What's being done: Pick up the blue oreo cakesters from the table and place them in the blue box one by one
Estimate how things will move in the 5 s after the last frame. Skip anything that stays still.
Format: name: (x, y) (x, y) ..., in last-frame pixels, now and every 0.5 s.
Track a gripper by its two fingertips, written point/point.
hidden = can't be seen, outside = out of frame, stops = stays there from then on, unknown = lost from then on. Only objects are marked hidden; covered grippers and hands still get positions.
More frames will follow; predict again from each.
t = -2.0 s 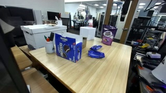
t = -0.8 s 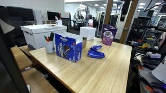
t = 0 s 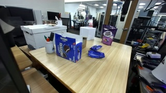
gripper: (122, 20)/(122, 22) (121, 20)/(122, 22) (120, 22)/(122, 24) (114, 27)/(115, 31) (111, 28)/(113, 32) (109, 37)/(110, 41) (108, 39)/(108, 43) (106, 42)/(106, 46) (102, 47)/(101, 52) (100, 49)/(98, 54) (98, 51)/(96, 55)

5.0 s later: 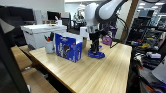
blue Oreo Cakesters packet: (96, 54) (96, 55) (99, 56) (104, 55) (100, 44) (95, 35) (88, 32) (84, 31) (78, 31) (75, 33) (72, 33)
gripper: (98, 51)/(96, 55) (96, 53)/(95, 55) (99, 57)/(99, 57) (106, 55)/(105, 55) (102, 43)/(102, 44) (95, 34)/(95, 34) (89, 32)/(89, 32) (84, 30)/(84, 30) (79, 31)/(78, 31) (76, 32)/(75, 33) (73, 32)/(73, 32)

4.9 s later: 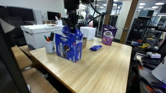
gripper: (74, 32)/(73, 33) (71, 34)/(71, 34) (69, 34)/(69, 35) (70, 34)/(68, 36) (72, 32)/(65, 34) (84, 31)/(77, 35) (96, 33)/(95, 37) (99, 38)/(101, 42) (97, 43)/(102, 48) (96, 45)/(101, 49) (93, 44)/(98, 49)

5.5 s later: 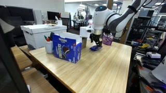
blue Oreo Cakesters packet: (96, 48) (96, 48) (98, 47) (101, 46) (101, 40) (97, 33) (93, 31) (88, 30) (83, 30) (77, 29) (72, 28)
gripper: (92, 43)/(97, 48) (94, 45)/(99, 50) (95, 47)/(98, 50) (100, 48)/(101, 49) (101, 40)/(101, 40) (96, 33)/(96, 33) (91, 32)/(91, 32) (87, 30)/(87, 30) (81, 31)/(81, 31) (76, 30)/(76, 30) (71, 28)/(71, 28)

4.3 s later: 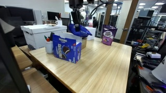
blue Oreo Cakesters packet: (80, 31) (74, 28) (70, 29) (68, 30) (66, 32) hidden hidden hidden hidden (67, 46) (70, 46)
blue Oreo Cakesters box: (67, 48) (67, 48) (67, 48) (67, 48) (68, 48) (67, 48) (67, 48) (68, 48) (71, 47) (71, 48) (70, 49)
gripper: (78, 31)/(78, 31) (73, 29)/(72, 29) (69, 29)/(69, 29) (67, 31)/(67, 31) (66, 33)/(65, 33) (66, 34)/(65, 34) (68, 33)/(63, 33) (74, 32)/(69, 33) (86, 33)/(83, 36) (90, 36)/(89, 38) (92, 40)/(91, 40)

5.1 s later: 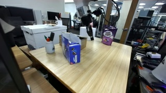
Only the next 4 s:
gripper: (93, 40)/(93, 40) (92, 38)/(92, 38) (97, 35)/(97, 35) (99, 33)/(98, 34) stops

